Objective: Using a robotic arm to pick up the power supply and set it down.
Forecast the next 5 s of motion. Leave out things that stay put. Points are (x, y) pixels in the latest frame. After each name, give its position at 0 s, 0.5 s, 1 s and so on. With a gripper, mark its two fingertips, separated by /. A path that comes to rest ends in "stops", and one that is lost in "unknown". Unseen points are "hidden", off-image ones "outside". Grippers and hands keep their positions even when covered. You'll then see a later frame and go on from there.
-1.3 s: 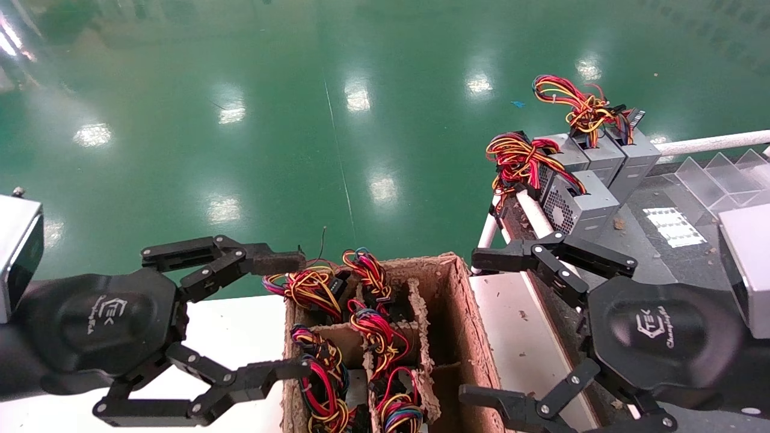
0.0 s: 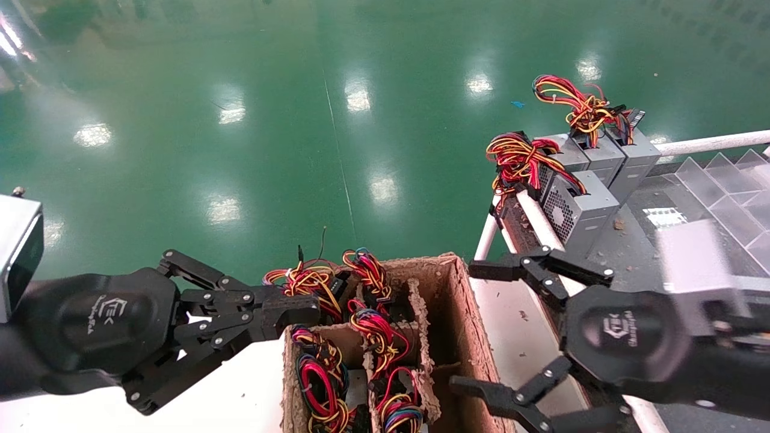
grey power supply with coloured cables: (401, 416) (401, 416) (401, 416) (401, 416) (401, 418) (403, 419) (424, 387) (469, 311) (514, 235) (579, 238) (644, 241)
robot's left gripper: (306, 272)/(306, 264) (306, 274)/(305, 262) (303, 291)/(302, 247) (290, 320)/(291, 225) (280, 335)/(283, 216) stops
robot's right gripper: (456, 386)/(466, 300) (432, 414)/(445, 346) outside/(424, 374) outside/(405, 387) (397, 424)/(398, 401) (400, 416)/(401, 408) (398, 409)/(398, 401) (439, 340)/(439, 332) (552, 170)/(555, 163) (690, 102)/(695, 97) (737, 140)/(742, 135)

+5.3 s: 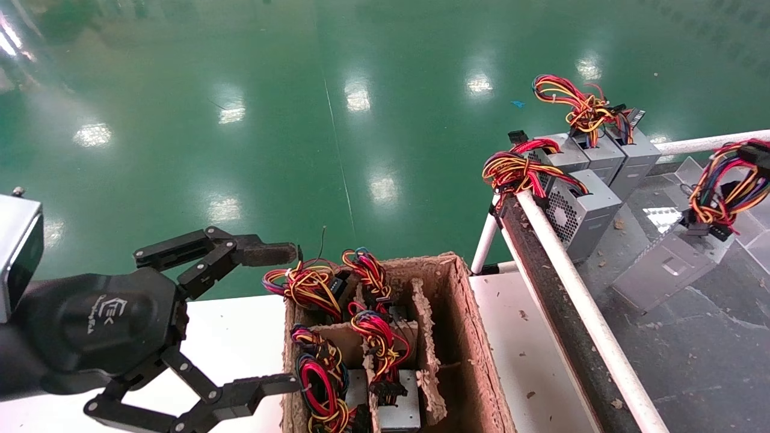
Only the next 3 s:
grey power supply with coloured cables: (683, 243) (644, 223) (623, 201) (621, 197) stops
robot's right gripper: (725, 162)/(730, 158) (676, 152)/(680, 148) (637, 125)/(640, 122) (626, 125)/(630, 120) (626, 121)/(641, 107) (615, 100)/(651, 69) (562, 151)/(599, 107)

